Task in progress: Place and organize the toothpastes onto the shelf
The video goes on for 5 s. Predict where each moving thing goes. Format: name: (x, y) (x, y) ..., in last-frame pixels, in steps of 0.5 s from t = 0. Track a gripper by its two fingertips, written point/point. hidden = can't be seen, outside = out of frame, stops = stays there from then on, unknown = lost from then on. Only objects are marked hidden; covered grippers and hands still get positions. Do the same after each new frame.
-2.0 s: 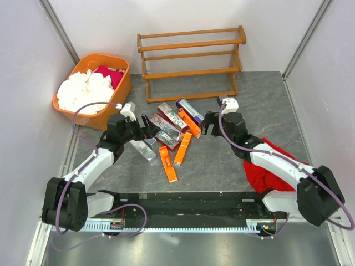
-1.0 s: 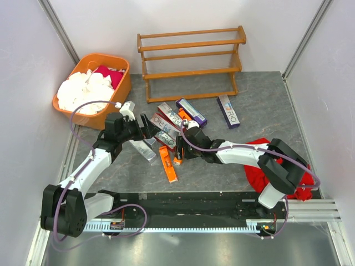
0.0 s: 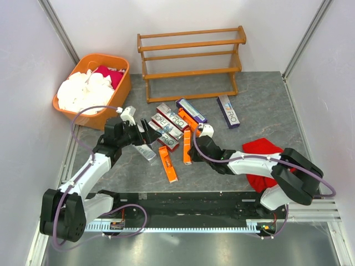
orange toothpaste box: (187, 147) (187, 148) (189, 146) (190, 142) (189, 139) (187, 137) (187, 135) (184, 128) (172, 110) (156, 75) (160, 67)
robot's left gripper: (148, 136)/(161, 134) (169, 142)/(180, 141) (182, 143)/(191, 142) (191, 143)/(196, 141) (192, 137)/(194, 136) (190, 134)/(192, 133) (189, 133)/(192, 131) (169, 125)/(179, 122) (135, 124)/(153, 120) (134, 126)/(151, 122) (133, 127)/(151, 123)
robot's right gripper: (189, 152)/(189, 152) (192, 149)/(192, 149) (194, 149)/(194, 149) (195, 146)/(195, 146) (190, 143)/(201, 143) (189, 147)/(201, 146) (192, 146)/(195, 146) (191, 145)/(195, 145) (178, 126)/(182, 126) (161, 86)/(164, 86) (162, 76)/(165, 78)

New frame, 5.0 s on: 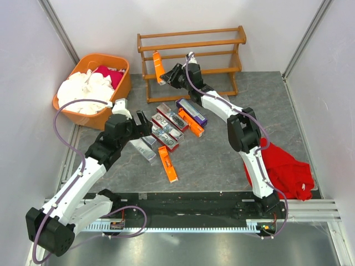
orange toothpaste box: (168, 165) (168, 165) (168, 165) (168, 165) (168, 165) (167, 165) (166, 163) (170, 145) (169, 138) (166, 137) (161, 133)
robot's left gripper: (133, 127)/(151, 123) (134, 127)/(152, 124) (135, 128)/(153, 124) (139, 130)/(156, 127) (143, 133)/(159, 129) (143, 134)/(159, 130) (143, 134)/(158, 130) (153, 134)/(166, 130) (168, 133)/(174, 130) (170, 131)/(173, 129) (156, 122)/(158, 120)
robot's right gripper: (162, 77)/(165, 79) (164, 67)/(170, 72) (169, 72)/(180, 79) (181, 104)/(196, 106) (170, 165)/(186, 157) (167, 176)/(179, 169) (173, 175)/(178, 172) (174, 160)/(180, 157) (174, 154)/(180, 152) (165, 154)/(181, 149) (176, 142)/(190, 142)

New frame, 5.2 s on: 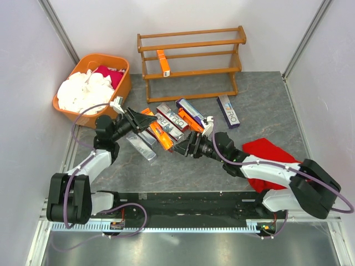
orange toothpaste box: (158, 130) (158, 130) (161, 130) (169, 123) (175, 98) (177, 69) (174, 62) stops
robot's left gripper: (156, 119)/(157, 117) (157, 121)/(158, 118) (157, 123)/(158, 117) (148, 123)/(156, 117) (141, 130)/(152, 124) (141, 131)/(152, 124) (142, 132)/(153, 126) (145, 134)/(155, 127) (145, 134)/(156, 128) stops
robot's right gripper: (172, 148)/(181, 148) (167, 148)/(171, 149) (168, 148)/(169, 148) (177, 142)/(178, 143) (183, 105)/(186, 107) (179, 82)/(183, 84) (175, 72)/(178, 75) (170, 66)/(177, 74) (177, 82)/(187, 90) (192, 104)/(206, 109) (195, 131)/(209, 132)

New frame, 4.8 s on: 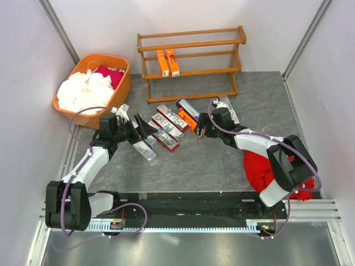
orange toothpaste box: (191, 122) (190, 122) (191, 125) (180, 120) (169, 128) (165, 131) (168, 129) (168, 129) (168, 130) (169, 130) (176, 106)
robot's left gripper: (147, 136)/(157, 130) (147, 137)/(157, 131) (148, 137)/(157, 131) (155, 134)/(162, 129) (171, 135)/(177, 131) (172, 130)/(174, 128) (173, 128)/(175, 127) (173, 128)/(175, 126) (174, 129)/(175, 128) (173, 132)/(176, 128) (152, 130)/(163, 126)
robot's right gripper: (195, 129)/(210, 131) (193, 132)/(204, 133) (196, 137)/(201, 137) (188, 135)/(192, 135) (177, 143)/(179, 144) (176, 148)/(178, 150) (178, 150)/(182, 150) (177, 147)/(181, 148) (178, 145)/(181, 145) (180, 145)/(182, 145) (185, 120)/(188, 121)

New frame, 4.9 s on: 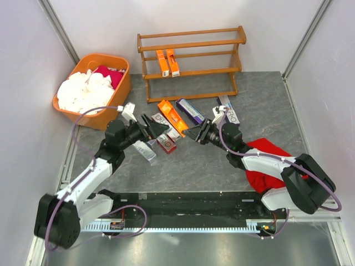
orange toothpaste box: (173, 118) (185, 76) (185, 63) (181, 61) stops
purple toothpaste box: (191, 113) (191, 113) (191, 113) (191, 113) (191, 113) (191, 113) (191, 114) (192, 116) (185, 117) (175, 125) (172, 130)
robot's left gripper: (159, 129)/(168, 126) (150, 134)/(162, 130) (150, 134)/(163, 130) (151, 134)/(163, 131) (152, 135)/(164, 132) (153, 137)/(165, 133) (155, 139)/(167, 135) (156, 139)/(167, 135) (163, 138)/(172, 132) (169, 131)/(176, 125) (172, 129)/(176, 125)
robot's right gripper: (183, 131)/(186, 132) (188, 91)/(192, 93) (188, 74)/(192, 76) (182, 67)/(187, 71) (182, 72)/(192, 79) (195, 91)/(209, 95) (193, 116)/(208, 116) (193, 121)/(201, 120) (193, 127)/(201, 125) (181, 134)/(190, 132) (175, 142)/(183, 139)

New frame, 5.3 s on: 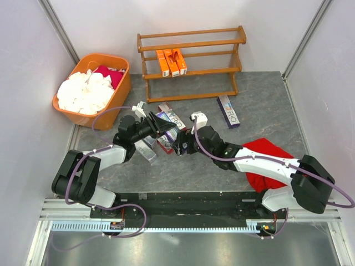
purple toothpaste box: (172, 131) (174, 133) (174, 134) (173, 134) (175, 136) (181, 135) (189, 122) (197, 91) (195, 75) (192, 63) (189, 61)
robot's left gripper: (173, 128)/(176, 124) (174, 125)/(175, 122) (176, 130)/(176, 125) (176, 130)/(176, 125) (178, 130)/(178, 126) (183, 132)/(183, 126) (177, 131)/(177, 124) (166, 130)/(173, 126) stops
robot's right gripper: (172, 144)/(187, 140) (191, 144)/(199, 148) (185, 145)/(189, 150) (184, 147)/(188, 152) (183, 148)/(188, 152) (182, 149)/(184, 151) (193, 137)/(196, 140) (196, 102)/(200, 105) (196, 78)/(199, 82) (191, 70)/(194, 74) (187, 63)/(190, 71)

